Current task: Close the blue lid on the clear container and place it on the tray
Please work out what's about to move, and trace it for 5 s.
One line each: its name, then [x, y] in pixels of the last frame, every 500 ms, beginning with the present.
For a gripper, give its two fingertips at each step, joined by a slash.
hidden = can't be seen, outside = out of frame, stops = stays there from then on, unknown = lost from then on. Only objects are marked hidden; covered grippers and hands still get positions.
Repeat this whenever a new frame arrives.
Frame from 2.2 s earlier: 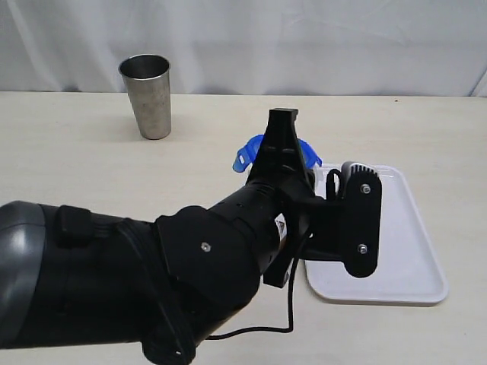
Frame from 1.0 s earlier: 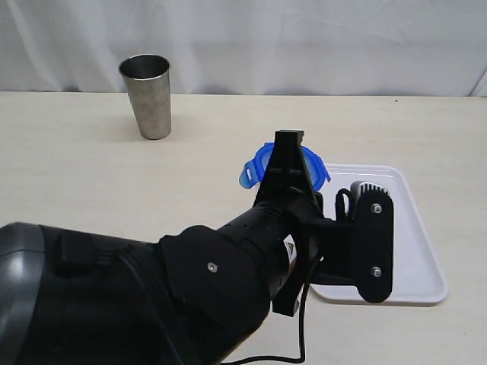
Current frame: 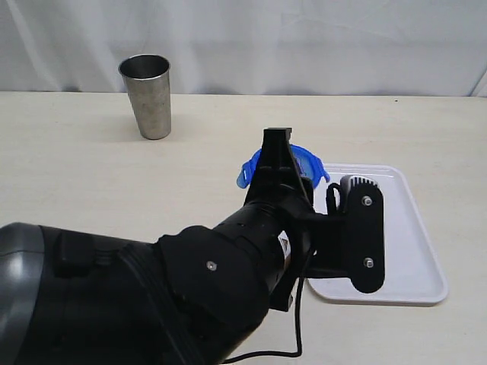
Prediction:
robot's left gripper: [301, 188]/[302, 215] [272, 181]/[277, 227] [189, 168]/[196, 213] [151, 142]/[180, 175] [183, 168]/[203, 189] [180, 176]/[210, 214] [163, 169]/[203, 210] [192, 166]/[214, 241] [237, 182]/[247, 244] [294, 181]/[305, 247] [297, 187]/[316, 246]

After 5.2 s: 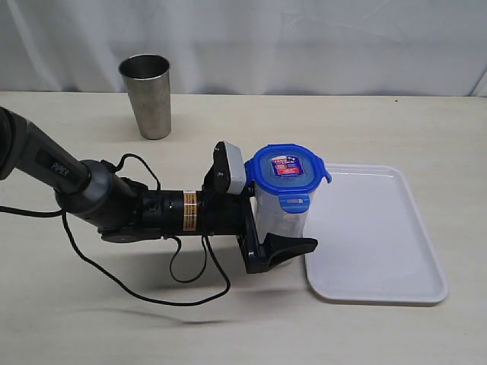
clear plastic container: [282, 213] [282, 213] [282, 213] [282, 214] [280, 220] [253, 215] [231, 205] [223, 201] stops
blue lid: [287, 171] [287, 171] [287, 171] [288, 173] [286, 179] [259, 173] [235, 163] [227, 159] stops
robot's left gripper: [297, 187]/[316, 245] [296, 188]/[316, 245] [300, 192]/[317, 252] [302, 195]/[316, 248] [302, 200]/[313, 242] [268, 196]/[272, 237] [238, 179]/[243, 217] [244, 183]/[248, 221] stops

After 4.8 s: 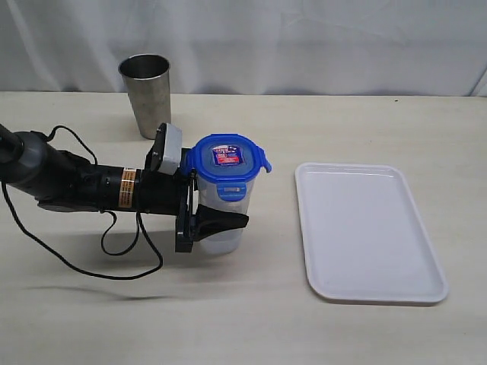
robot's right gripper: outside [329, 102]/[350, 115] [253, 145]/[277, 154] [241, 163]/[263, 169] [232, 171]/[251, 179] [230, 170]/[259, 178] [244, 129]/[275, 125] [228, 188]/[238, 149] [230, 200]/[236, 163] [233, 201]/[235, 167] [232, 204]/[232, 172]

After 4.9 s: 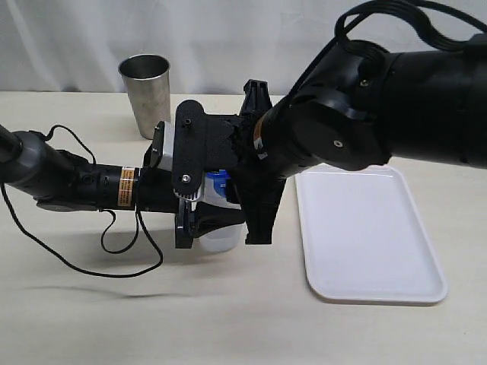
clear plastic container: [222, 198] [220, 196] [221, 197] [224, 203] [226, 208] [227, 211] [224, 211] [217, 212] [215, 201] [213, 189] [214, 186]
blue lid: [224, 153] [221, 151] [225, 157] [229, 182] [233, 203] [235, 208] [229, 209] [221, 210] [217, 181] [213, 152] [212, 141]
robot's left gripper: [244, 183]/[248, 220] [242, 181]/[247, 217] [245, 181]/[248, 222] [253, 186]/[248, 235] [253, 187]/[247, 236] [255, 191]/[248, 240] [255, 191]/[249, 241] [252, 195]/[244, 246] [247, 187]/[245, 241] [233, 168]/[243, 201] [231, 168]/[242, 199]
robot's right gripper: [233, 204]/[233, 170] [231, 198]/[230, 169] [234, 212]/[242, 172] [235, 157]/[252, 121] [227, 187]/[235, 157] [233, 195]/[238, 173] [226, 200]/[232, 179] [218, 203]/[222, 189] [223, 196]/[232, 177] [228, 141]/[239, 130] [253, 152]/[255, 150]

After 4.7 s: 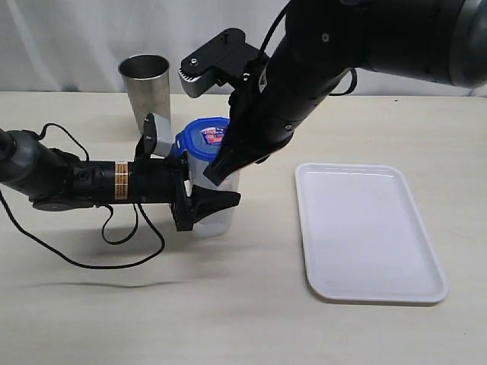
clear plastic container: [212, 185] [215, 187] [216, 190] [213, 192] [211, 190] [210, 189] [209, 189] [211, 191] [212, 192] [212, 193] [212, 196]
blue lid: [211, 140] [214, 141] [221, 146] [234, 157] [240, 157] [240, 154] [241, 157] [244, 159] [246, 159] [247, 161] [251, 170]
robot's left gripper: [230, 169]/[241, 200] [231, 169]/[242, 200] [233, 173]/[242, 204] [232, 177]/[239, 213] [228, 178]/[235, 213] [225, 175]/[233, 209] [224, 178]/[232, 213] stops
robot's right gripper: [237, 155]/[240, 153] [248, 111]/[250, 109] [225, 144]/[228, 142] [264, 162]/[267, 160] [276, 169]/[280, 166] [245, 100]/[265, 96] [215, 141]/[244, 131] [215, 143]/[243, 132] [215, 147]/[236, 140] [211, 162]/[229, 152] [228, 174]/[243, 163]

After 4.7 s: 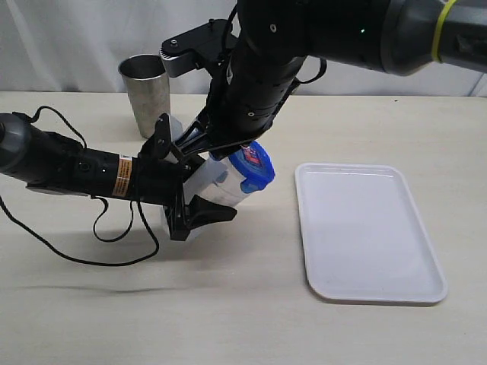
clear plastic container: [212, 193] [212, 198] [211, 203] [208, 207] [197, 202] [185, 194] [169, 182] [158, 177] [173, 198] [188, 218] [194, 228]
blue lid: [247, 163] [253, 175] [258, 188] [260, 196] [246, 185] [232, 175] [211, 161] [199, 155] [220, 179] [241, 204] [249, 215]
robot's left gripper: [228, 179]/[235, 214] [227, 180]/[235, 216] [226, 183]/[234, 219] [222, 187]/[229, 223] [199, 189]/[214, 220] [186, 168]/[203, 199] [172, 163]/[196, 188] [151, 156]/[174, 188] [150, 179]/[166, 217] [208, 209]/[218, 249] [209, 211]/[218, 251]
robot's right gripper: [213, 166]/[231, 155] [239, 210]/[252, 200] [212, 165]/[235, 150] [257, 145]/[280, 140] [248, 170]/[269, 168] [249, 170]/[269, 167] [271, 161]/[291, 160] [272, 163]/[291, 162] [272, 167]/[291, 166] [240, 199]/[257, 200] [240, 200]/[257, 201]

